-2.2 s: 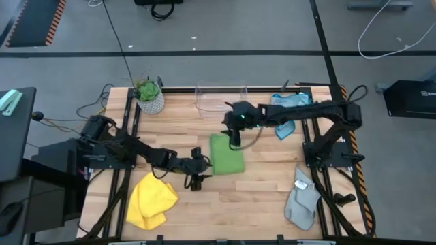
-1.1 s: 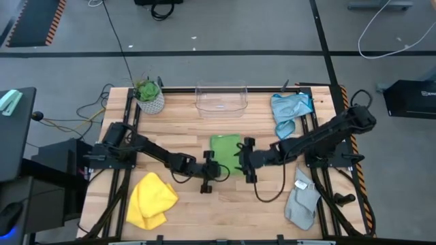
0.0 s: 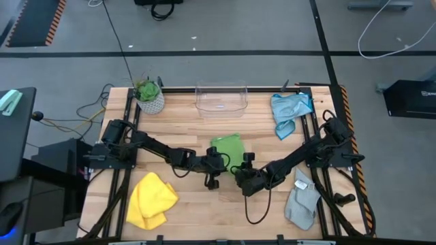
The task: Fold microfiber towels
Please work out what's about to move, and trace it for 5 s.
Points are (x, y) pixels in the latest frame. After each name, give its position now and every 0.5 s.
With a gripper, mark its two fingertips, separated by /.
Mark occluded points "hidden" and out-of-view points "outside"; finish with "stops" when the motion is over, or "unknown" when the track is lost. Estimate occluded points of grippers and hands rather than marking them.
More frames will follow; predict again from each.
green towel: (229, 154) (229, 158) (228, 162) (228, 167) (228, 172) (228, 172) (228, 171) stops
robot's left gripper: (227, 170)/(227, 170) (227, 168)/(227, 170) (221, 158)/(221, 163) (219, 158)/(219, 159) (212, 159)/(212, 160) (217, 163)/(217, 163) (216, 163)/(217, 163) (216, 163)/(217, 164) (208, 155)/(209, 157) (220, 162)/(221, 163) (219, 165)/(219, 165)
robot's right gripper: (236, 173)/(236, 167) (236, 167)/(236, 167) (237, 175)/(237, 174) (236, 180)/(236, 179) (237, 183)/(237, 183) (231, 172)/(231, 172) (228, 165)/(228, 165) (228, 164)/(228, 162) (232, 162)/(231, 152) (239, 163)/(239, 161) (242, 163)/(242, 162)

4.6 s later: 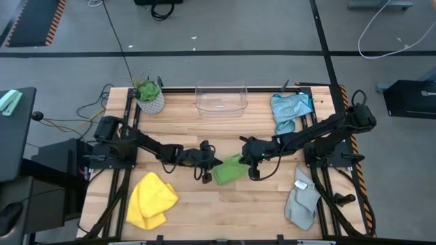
green towel: (230, 169) (230, 169) (230, 169) (229, 163) (227, 156) (228, 154) (227, 148) (224, 134) stops
robot's left gripper: (222, 163)/(222, 164) (219, 164)/(219, 165) (219, 165)/(219, 165) (218, 161)/(218, 161) (212, 143)/(213, 143) (222, 157)/(222, 158) (220, 148)/(220, 148) (216, 136)/(217, 140) (216, 139)/(215, 150) (217, 142)/(216, 148) (220, 143)/(220, 143)
robot's right gripper: (239, 163)/(239, 162) (243, 163)/(243, 162) (237, 160)/(237, 160) (237, 155)/(237, 154) (236, 148)/(237, 148) (234, 142)/(234, 142) (235, 141)/(235, 141) (237, 140)/(238, 136) (236, 140)/(239, 132) (235, 142)/(237, 133) (235, 148)/(235, 134)

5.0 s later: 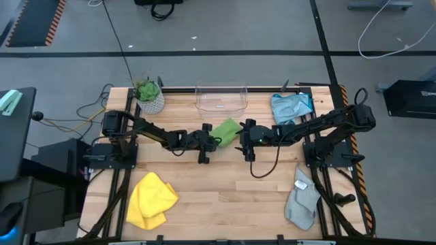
green towel: (225, 133) (226, 134) (226, 131) (225, 125) (218, 104) (219, 102) stops
robot's left gripper: (220, 143)/(220, 143) (223, 143)/(223, 144) (223, 143)/(223, 144) (215, 133)/(216, 142) (201, 134)/(202, 143) (196, 136)/(197, 143) (197, 138)/(198, 143) stops
robot's right gripper: (235, 148)/(235, 134) (232, 143)/(232, 131) (231, 142)/(230, 138) (230, 131)/(230, 131) (222, 99)/(222, 98) (220, 100)/(220, 99) (224, 106)/(224, 105) (221, 102)/(220, 98) (220, 96)/(220, 87) (217, 96)/(217, 95) (221, 99)/(221, 99)

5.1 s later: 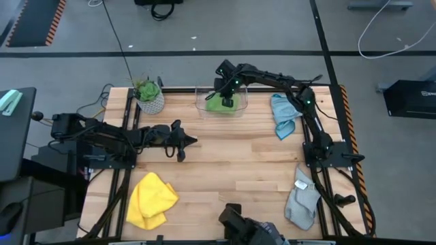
gray towel: (302, 201) (302, 201) (302, 201) (301, 201) (300, 200) (299, 200) (268, 181) (244, 169) (243, 168) stops
robot's left gripper: (197, 140)/(197, 140) (201, 136)/(201, 136) (204, 138)/(204, 138) (205, 141)/(205, 141) (205, 146)/(205, 147) (205, 146)/(205, 147) (209, 149)/(209, 150) (213, 151)/(214, 158) (211, 152)/(212, 161) (207, 151)/(209, 159) (213, 153)/(214, 164)
robot's right gripper: (220, 96)/(220, 96) (228, 98)/(228, 98) (260, 127)/(260, 127) (279, 171)/(283, 167) (299, 179)/(307, 174) (289, 183)/(291, 181) (250, 165)/(250, 164) (231, 165)/(232, 157) (242, 177)/(243, 168) (241, 173)/(242, 169) (241, 172)/(241, 170)

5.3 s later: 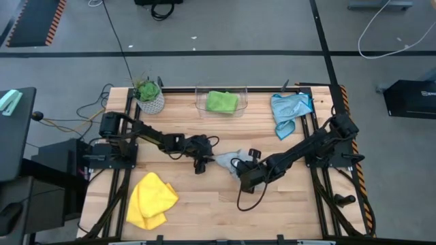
gray towel: (240, 166) (235, 154) (223, 142) (208, 132) (210, 136) (211, 144) (210, 150) (213, 152) (219, 152) (225, 152) (226, 153)
robot's left gripper: (213, 159)/(213, 163) (207, 147)/(207, 147) (196, 120)/(196, 121) (194, 110)/(194, 110) (194, 118)/(194, 118) (198, 156)/(198, 156) (199, 158)/(199, 158) (199, 151)/(199, 151) (194, 140)/(194, 141) (186, 135)/(186, 135) (184, 149)/(184, 149)
robot's right gripper: (241, 171)/(241, 169) (250, 150)/(251, 148) (262, 115)/(263, 114) (259, 118)/(262, 114) (238, 148)/(241, 139) (223, 155)/(222, 142) (212, 166)/(206, 155) (211, 161)/(209, 156) (218, 149)/(218, 148) (239, 139)/(239, 139) (251, 153)/(251, 153)

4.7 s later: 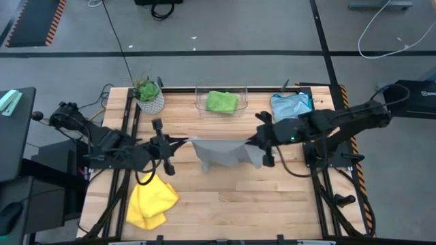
gray towel: (227, 152) (225, 154) (221, 154) (219, 153) (218, 153) (215, 153) (215, 153) (215, 153) (214, 159) (215, 170) (215, 170)
robot's left gripper: (187, 141)/(187, 141) (181, 143)/(181, 143) (182, 127)/(182, 127) (180, 128)/(181, 128) (182, 129)/(185, 134) (189, 148)/(191, 160) (196, 169)/(196, 180) (195, 174)/(195, 177) (194, 184)/(194, 184) (192, 187)/(191, 193) (177, 164)/(177, 171)
robot's right gripper: (247, 144)/(247, 144) (252, 150)/(252, 150) (240, 137)/(240, 137) (242, 137)/(243, 133) (246, 158)/(246, 149) (256, 178)/(254, 171) (256, 178)/(254, 168) (256, 179)/(254, 173) (255, 181)/(255, 179) (254, 193)/(252, 186) (240, 168)/(241, 159)

